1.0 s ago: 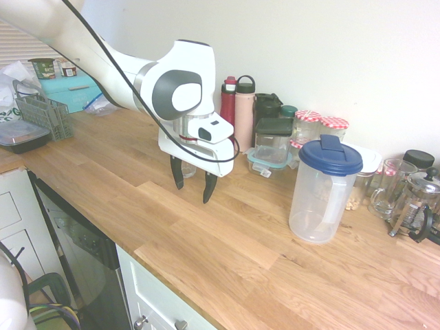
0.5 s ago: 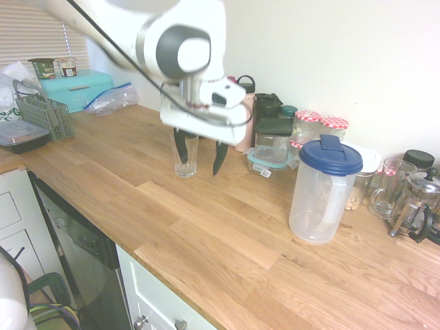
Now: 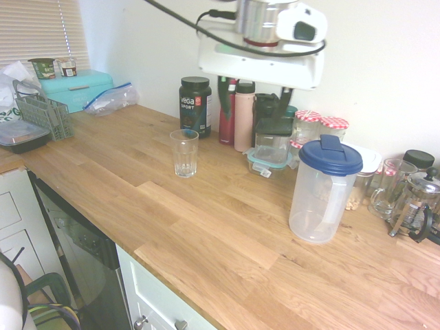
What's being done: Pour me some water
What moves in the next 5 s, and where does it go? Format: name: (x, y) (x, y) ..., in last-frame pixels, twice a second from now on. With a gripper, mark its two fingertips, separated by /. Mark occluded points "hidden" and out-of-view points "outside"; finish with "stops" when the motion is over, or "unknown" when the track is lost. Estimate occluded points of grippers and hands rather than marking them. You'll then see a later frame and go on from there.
clear pitcher with blue lid: (324, 190) (324, 190) (324, 190) (324, 190) (324, 190) (324, 190) (324, 186) (298, 143) (232, 116) (213, 115) (218, 122)
gripper: (267, 125)/(227, 118) (325, 152)/(281, 143) (358, 174)/(313, 163) (351, 195)/(310, 184) (345, 199)/(311, 189) (334, 200)/(317, 195) (327, 201)/(323, 200) (315, 134)/(311, 134) (244, 101)/(241, 101) (221, 92)/(218, 92) (223, 95)/(221, 95)

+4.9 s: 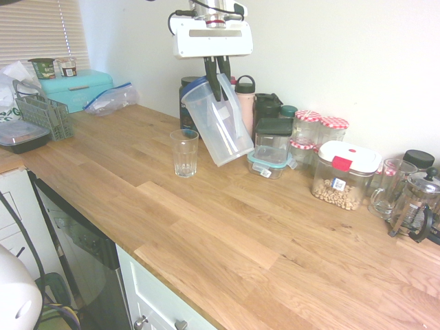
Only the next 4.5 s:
clear pitcher with blue lid: (217, 120) (220, 130) (222, 133) (220, 137) (216, 111) (231, 120) (252, 145) (281, 165) (292, 175) (291, 179)
gripper: (224, 94)/(222, 94) (223, 103)/(222, 103) (224, 106)/(222, 106) (221, 110)/(220, 111) (221, 82)/(218, 83) (228, 98)/(225, 97) (243, 145)/(240, 144) (278, 163)/(275, 162) (279, 174)/(276, 172) (280, 180)/(277, 178)

